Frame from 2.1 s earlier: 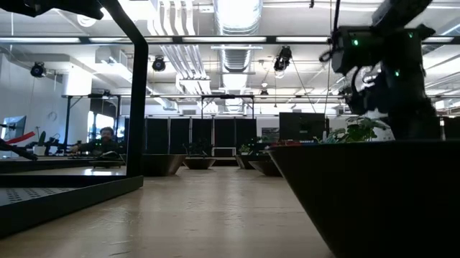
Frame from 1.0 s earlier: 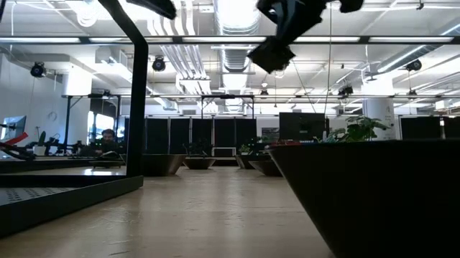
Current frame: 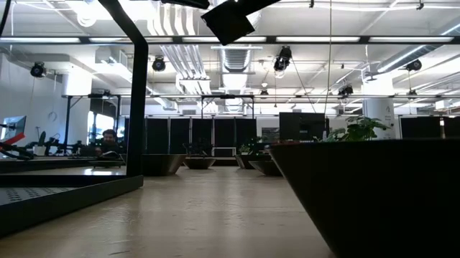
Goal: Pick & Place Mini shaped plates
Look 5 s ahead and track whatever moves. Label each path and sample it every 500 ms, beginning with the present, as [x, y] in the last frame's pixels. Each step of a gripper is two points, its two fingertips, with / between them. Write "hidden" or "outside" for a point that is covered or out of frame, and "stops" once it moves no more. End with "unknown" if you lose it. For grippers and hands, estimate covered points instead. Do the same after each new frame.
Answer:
small dark square dish: [228, 21] [226, 20] [223, 20] [219, 20] [212, 20] [165, 20] [72, 25] [16, 29] hidden hidden hidden
robot's left gripper: [208, 9]/[207, 6] [215, 24]/[214, 21] [214, 22]/[214, 22] [214, 20]/[214, 20] [212, 17]/[212, 17] [156, 14]/[156, 14] outside outside outside outside outside
robot's right gripper: [237, 17]/[237, 17] [234, 11]/[234, 11] [234, 11]/[234, 11] [235, 9]/[231, 9] outside outside outside outside stops

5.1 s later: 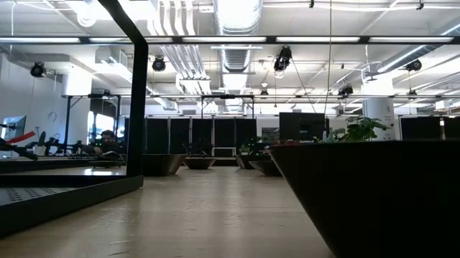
dark angular mini dish: [157, 165] [157, 165] [157, 165] [157, 165] [157, 165] [157, 165] [157, 165] [157, 165] [156, 165] [153, 158] [135, 125]
robot's left gripper: outside outside outside outside [61, 26]/[66, 19] [98, 83]/[105, 82] [127, 118]/[133, 116] [126, 147]/[133, 145] [130, 156]/[136, 154] [130, 165]/[130, 165] [127, 118]/[127, 118]

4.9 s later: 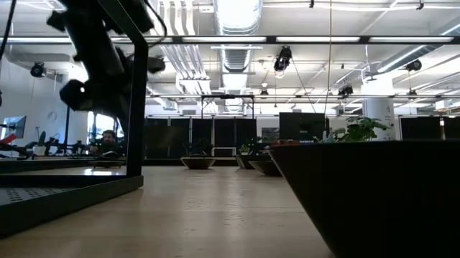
dark angular mini dish: [153, 138] [64, 74] [10, 36] hidden hidden hidden hidden hidden hidden hidden hidden
robot's left gripper: [132, 131]/[132, 131] [85, 71]/[85, 71] outside outside outside outside outside outside outside outside outside

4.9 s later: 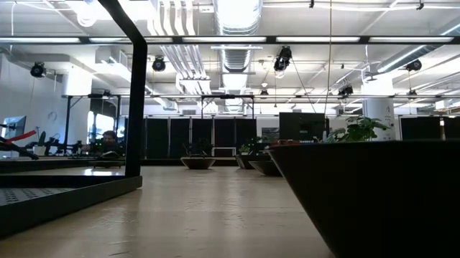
robot's left gripper: outside outside outside outside outside outside outside outside outside [133, 44]/[135, 42] [150, 65]/[152, 64]
robot's right gripper: outside outside outside outside outside outside outside outside outside outside [293, 39]/[294, 42]

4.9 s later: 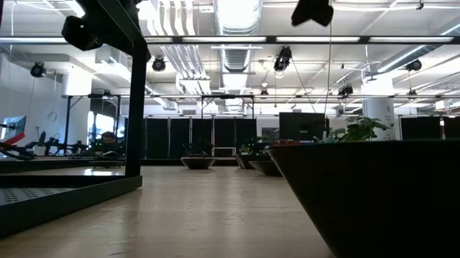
dark shallow mini dish: [198, 163] [198, 163] [198, 163] [198, 163] [198, 163] [198, 163] [199, 163] [199, 162] [200, 160] [192, 153] [162, 136]
robot's left gripper: [148, 60]/[149, 59] [152, 79]/[154, 78] [152, 96]/[159, 94] [169, 129]/[177, 127] [172, 145]/[180, 142] [168, 156]/[175, 152] [178, 161]/[185, 156] [179, 166]/[186, 162] [182, 165]/[182, 165] [175, 156]/[175, 156] [157, 135]/[157, 135]
robot's right gripper: [293, 22]/[293, 25] [287, 72]/[289, 74] [265, 76]/[268, 79] [265, 74]/[267, 77] [267, 63]/[269, 66] stops

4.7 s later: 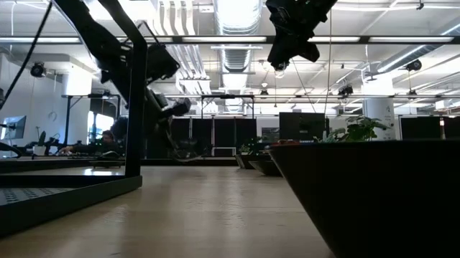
dark shallow mini dish: [187, 150] [146, 127] [104, 104] [51, 91] hidden hidden hidden hidden hidden hidden hidden
robot's left gripper: [169, 148]/[169, 148] [140, 128]/[140, 128] [90, 110]/[90, 110] [53, 93]/[53, 93] outside outside outside outside outside outside [77, 123]/[82, 121]

